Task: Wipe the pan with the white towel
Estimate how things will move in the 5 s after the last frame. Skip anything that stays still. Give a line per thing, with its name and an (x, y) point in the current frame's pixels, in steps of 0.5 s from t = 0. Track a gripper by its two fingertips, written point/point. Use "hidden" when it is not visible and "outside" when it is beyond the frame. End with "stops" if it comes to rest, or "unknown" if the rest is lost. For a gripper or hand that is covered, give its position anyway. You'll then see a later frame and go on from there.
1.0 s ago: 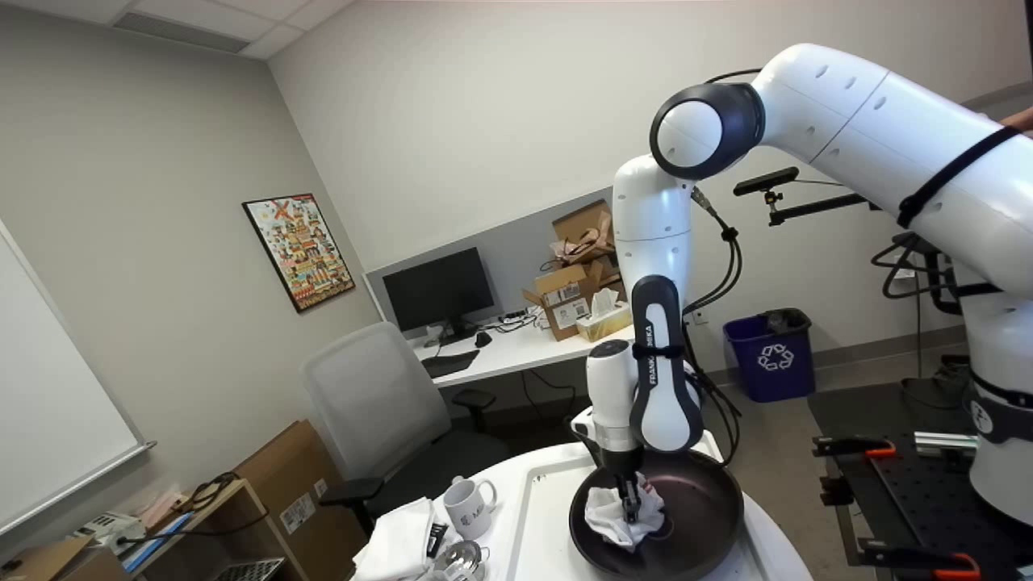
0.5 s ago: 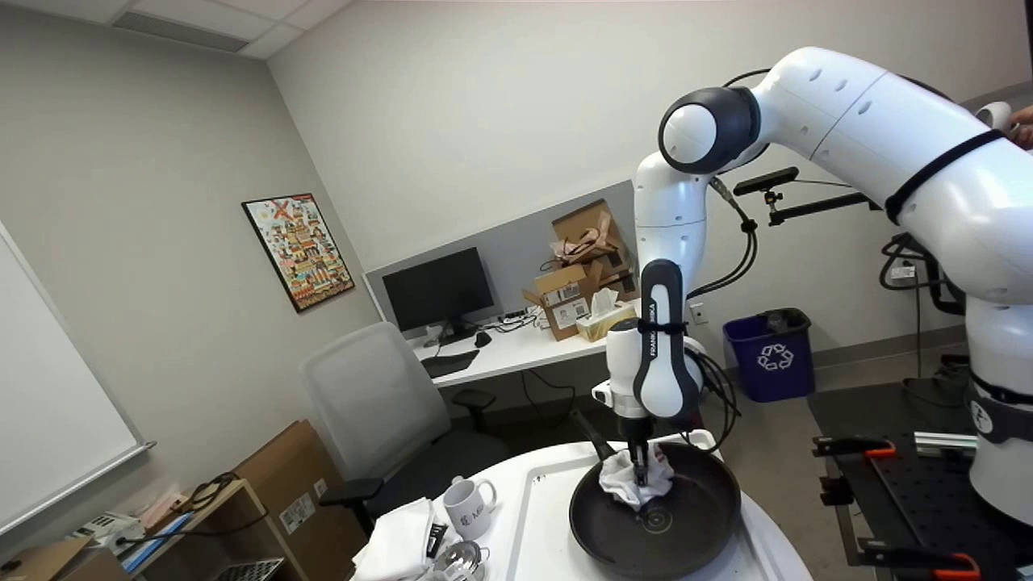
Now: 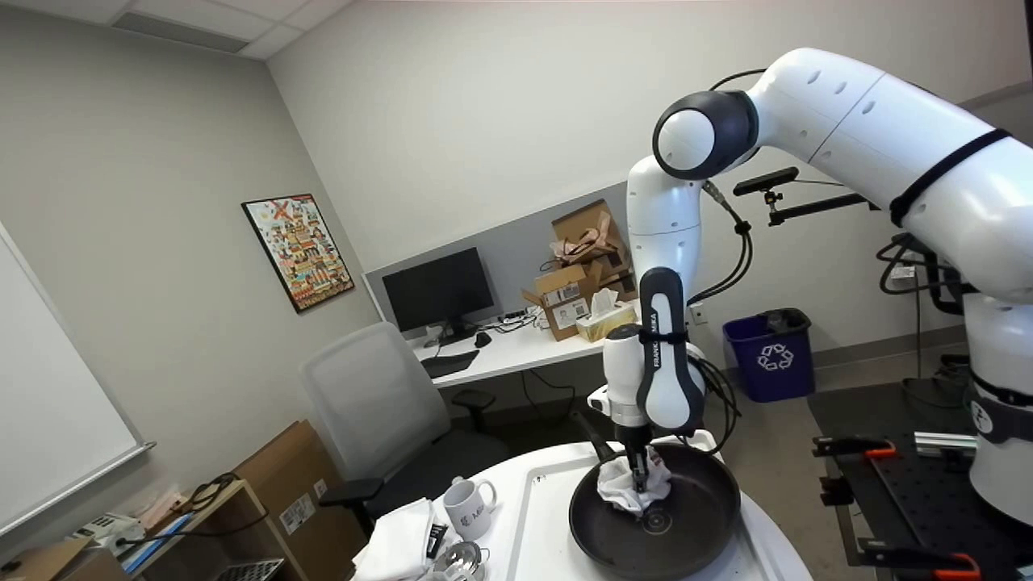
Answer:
white towel: (633, 483) (627, 509) (632, 533) (654, 544) (671, 533) (669, 500) (662, 474) (637, 470) (612, 471) (606, 454) (640, 490)
gripper: (636, 486)/(638, 490) (629, 511)/(632, 516) (635, 535)/(639, 540) (661, 553)/(666, 558) (681, 534)/(687, 539) (690, 498)/(694, 503) (663, 473)/(666, 477) (643, 473)/(646, 477) (616, 470)/(619, 475) (604, 444)/(607, 448) (650, 492)/(656, 496)

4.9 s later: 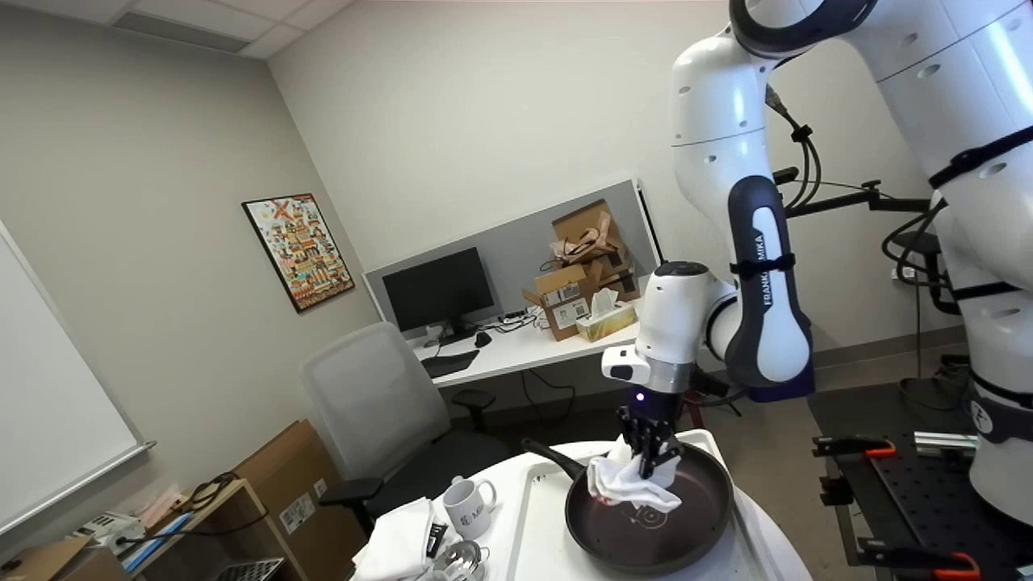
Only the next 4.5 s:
white towel: (633, 478) (661, 522) (676, 566) hidden hidden hidden (694, 576) stops
gripper: (633, 472)/(638, 476) (664, 521)/(671, 525) (679, 563)/(687, 567) outside outside outside outside outside outside (663, 552)/outside

